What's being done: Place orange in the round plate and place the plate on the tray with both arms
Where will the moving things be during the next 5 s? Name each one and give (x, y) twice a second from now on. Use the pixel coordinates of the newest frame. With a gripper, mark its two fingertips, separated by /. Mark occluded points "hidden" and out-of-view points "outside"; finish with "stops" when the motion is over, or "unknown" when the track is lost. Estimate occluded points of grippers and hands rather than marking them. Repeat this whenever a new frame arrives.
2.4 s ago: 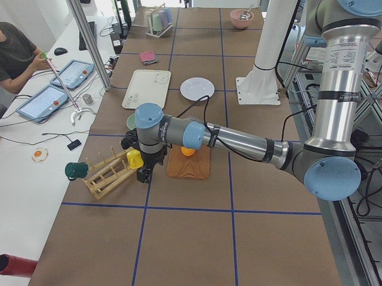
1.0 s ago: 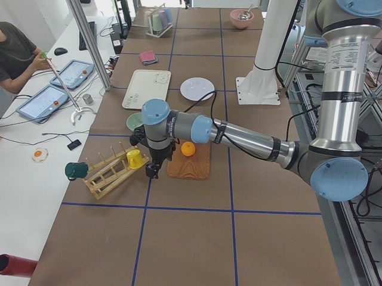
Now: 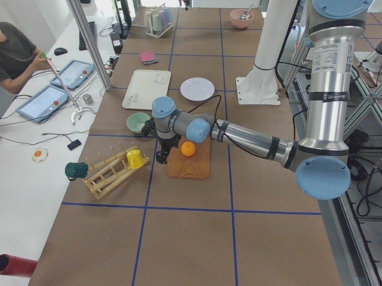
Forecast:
orange: (188, 149) (188, 149) (188, 149) (188, 149) (188, 140) (189, 125) (193, 92) (194, 86) (196, 87) stops
robot's left gripper: (165, 163)/(175, 148) (174, 152)/(182, 139) (179, 151)/(187, 139) (183, 154)/(191, 142) (185, 155)/(192, 145) (186, 132)/(191, 122) (191, 94)/(193, 85) (198, 90)/(199, 82) (199, 93)/(200, 85) (197, 93)/(198, 86) (195, 94)/(197, 86)
robot's right gripper: (187, 11)/(181, 8) (187, 13)/(182, 10) (188, 14)/(182, 10) (188, 14)/(182, 11) (188, 15)/(183, 12) (187, 15)/(182, 13) (184, 18)/(179, 15) (183, 22)/(178, 19) (183, 24)/(178, 22) (184, 26)/(179, 23) (184, 28)/(179, 25)

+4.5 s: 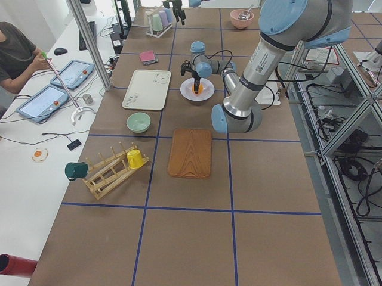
robot's left gripper: (197, 93)/(198, 86) (195, 94)/(197, 85) (188, 91)/(190, 81) (176, 97)/(178, 87) (167, 101)/(169, 90) (162, 104)/(166, 93) stops
robot's right gripper: (184, 26)/(179, 23) (184, 28)/(179, 25) (181, 36)/(179, 32) (183, 52)/(185, 50) (191, 59)/(194, 61) (201, 68)/(204, 72) (198, 70)/(202, 76) (196, 72)/(200, 78) (196, 71)/(200, 76) (197, 74)/(201, 79) (197, 78)/(200, 82)

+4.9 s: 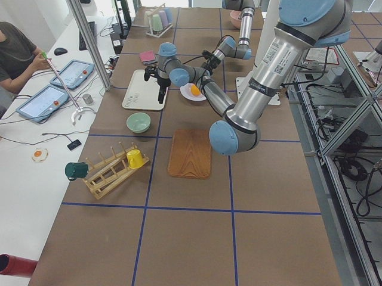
orange: (196, 89) (192, 89) (188, 88) (161, 82) (150, 84) (142, 86) stops
round white plate: (197, 89) (195, 88) (192, 87) (165, 82) (154, 83) (148, 85) stops
robot's left gripper: (161, 104)/(164, 93) (161, 104)/(164, 93) (161, 102)/(164, 91) (161, 100)/(165, 89) (165, 101)/(168, 89) (165, 101)/(169, 89) (165, 101)/(169, 89) (161, 109)/(168, 99) (156, 125)/(168, 116) (150, 147)/(165, 136) (154, 164)/(167, 150)
robot's right gripper: (197, 78)/(200, 82) (197, 79)/(198, 80) (195, 74)/(195, 74) (173, 70)/(173, 70) (157, 73)/(158, 73) (155, 75)/(155, 76) (162, 63)/(168, 70) (174, 62)/(178, 64) (170, 44)/(169, 42) (174, 25)/(170, 21) (184, 10)/(178, 6)

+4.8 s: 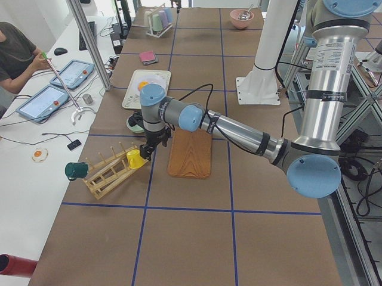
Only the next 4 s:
robot's left gripper: (149, 159)/(164, 147) (156, 172)/(170, 156) (156, 184)/(172, 170) (158, 189)/(173, 174) (159, 191)/(174, 175) (160, 188)/(174, 171) (159, 183)/(173, 167) (162, 178)/(176, 161) (169, 175)/(183, 159)
robot's right gripper: (178, 15)/(173, 10) (192, 8)/(187, 4) (194, 8)/(189, 4) (193, 10)/(188, 6) (193, 11)/(188, 7) stops

